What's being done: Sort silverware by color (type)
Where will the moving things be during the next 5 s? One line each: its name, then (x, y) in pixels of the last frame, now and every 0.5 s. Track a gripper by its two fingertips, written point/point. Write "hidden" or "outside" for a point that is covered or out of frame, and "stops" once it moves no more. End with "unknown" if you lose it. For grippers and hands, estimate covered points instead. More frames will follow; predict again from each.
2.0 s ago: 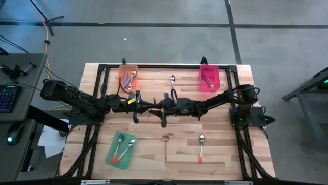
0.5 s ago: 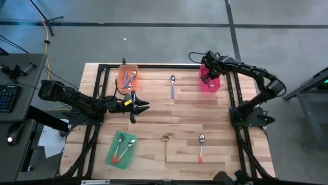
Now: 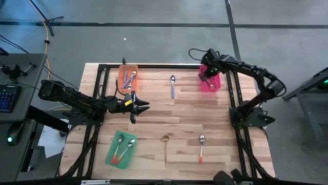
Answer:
purple-handled spoon: (173, 86) (173, 86) (171, 90) (169, 93) (168, 98) (167, 106) (166, 110) (166, 110) stops
robot's left gripper: (150, 104)/(150, 107) (150, 104)/(150, 107) (150, 105)/(150, 108) (149, 107)/(149, 110) (146, 107)/(146, 109) (146, 109)/(147, 113) (152, 106)/(154, 111) (155, 104)/(157, 108) (155, 106)/(156, 107) (155, 109)/(156, 111) (153, 111)/(155, 113)
robot's right gripper: (206, 76)/(209, 74) (176, 84)/(180, 82) (172, 87)/(176, 85) (176, 89)/(176, 88) (167, 98)/(167, 98) (165, 104)/(165, 104) (165, 106)/(165, 106) stops

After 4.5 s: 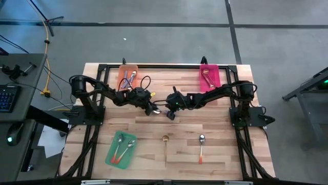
purple-handled spoon: (166, 112) (166, 112) (166, 113) (166, 114) (166, 114) (166, 114) (166, 115) (164, 115) (157, 123) (132, 143) (118, 151)
robot's left gripper: (155, 109)/(156, 111) (153, 111)/(155, 113) (153, 113)/(154, 115) (148, 114)/(149, 117) (151, 111)/(153, 113) (151, 114)/(153, 116) (151, 115)/(153, 117) (152, 114)/(152, 114) (146, 116)/(146, 116) (123, 131)/(123, 131) (113, 137)/(113, 137)
robot's right gripper: (165, 107)/(165, 107) (165, 107)/(165, 107) (166, 109)/(166, 109) (167, 113)/(167, 113) (166, 113)/(166, 113) (166, 113)/(166, 113) (166, 113)/(166, 113) (166, 113)/(166, 113) (170, 106)/(170, 106) stops

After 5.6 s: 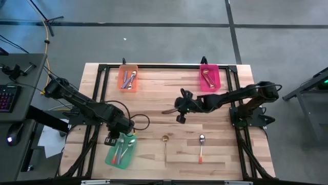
orange-handled spoon: (201, 149) (201, 149) (201, 149) (193, 142) (184, 134) (168, 121) (159, 112) (159, 110) (158, 109) hidden (127, 81)
robot's left gripper: (117, 134)/(116, 137) (143, 140)/(142, 143) (147, 135)/(146, 137) (148, 131)/(148, 133) (147, 125)/(146, 127) (148, 122)/(148, 126) (158, 114)/(158, 121) (161, 117)/(160, 118) (158, 110)/(158, 110) (130, 84)/(130, 84) (139, 77)/(139, 77)
robot's right gripper: (174, 107)/(174, 107) (197, 129)/(198, 128) (201, 142)/(205, 140) (200, 142)/(201, 141) (179, 132)/(179, 132) (158, 116)/(158, 116) (153, 114)/(153, 114) (153, 115)/(153, 115) (159, 106)/(159, 103) (177, 95)/(177, 95) (178, 98)/(178, 98)

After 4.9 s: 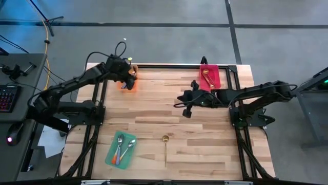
orange-handled spoon: (126, 81) (129, 82) (131, 91) (124, 120) (123, 141) (124, 149) (124, 152) stops
robot's left gripper: (136, 78)/(136, 78) (139, 77)/(139, 77) (136, 91)/(137, 92) (129, 117)/(129, 118) (129, 136)/(129, 136) (129, 147)/(129, 147) (126, 151)/(126, 152) (118, 151)/(121, 153) (119, 149)/(122, 150) (120, 148)/(120, 148) (122, 149)/(122, 149)
robot's right gripper: (178, 98)/(178, 98) (174, 94)/(174, 94) (168, 96)/(168, 96) (165, 102)/(165, 102) (161, 110)/(161, 110) (162, 112)/(162, 112) stops

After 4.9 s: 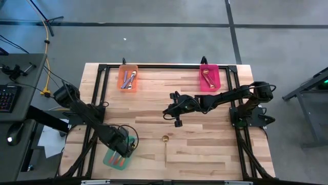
purple-handled spoon: (117, 149) (127, 132) (128, 113) (129, 94) (129, 79) stops
robot's left gripper: (119, 149)/(120, 149) (130, 131)/(131, 131) (129, 90)/(130, 91) (128, 74)/(129, 74) (131, 71)/(133, 72) (135, 74)/(136, 75) (138, 92)/(138, 93) (139, 96)/(139, 96) (136, 94)/(136, 95) (129, 94)/(129, 94) (121, 96)/(121, 96)
robot's right gripper: (163, 113)/(163, 113) (161, 111)/(161, 111) (160, 109)/(160, 109) (160, 110)/(160, 110) (161, 108)/(161, 108) (165, 110)/(165, 110) (170, 120)/(170, 120) (170, 118)/(171, 116) (169, 124)/(170, 124) (171, 138)/(175, 137) (167, 145)/(171, 144)

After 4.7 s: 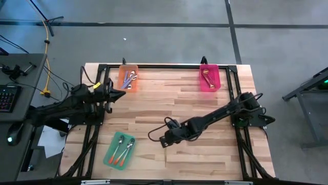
gold spoon: (166, 150) (166, 150) (167, 150) (168, 150) (181, 119) (195, 89) (204, 72) (205, 75) (206, 78) stops
robot's left gripper: (126, 92)/(126, 92) (119, 97)/(119, 97) (122, 98)/(122, 98) (128, 99)/(128, 99) stops
robot's right gripper: (166, 141)/(170, 140) (166, 146)/(170, 145) (164, 143)/(168, 143) (166, 143)/(166, 143) (164, 134)/(164, 134) (188, 89)/(188, 89) (202, 70)/(202, 70) (205, 76)/(205, 76) (199, 70)/(201, 69) (173, 79)/(173, 79) (186, 91)/(186, 91)

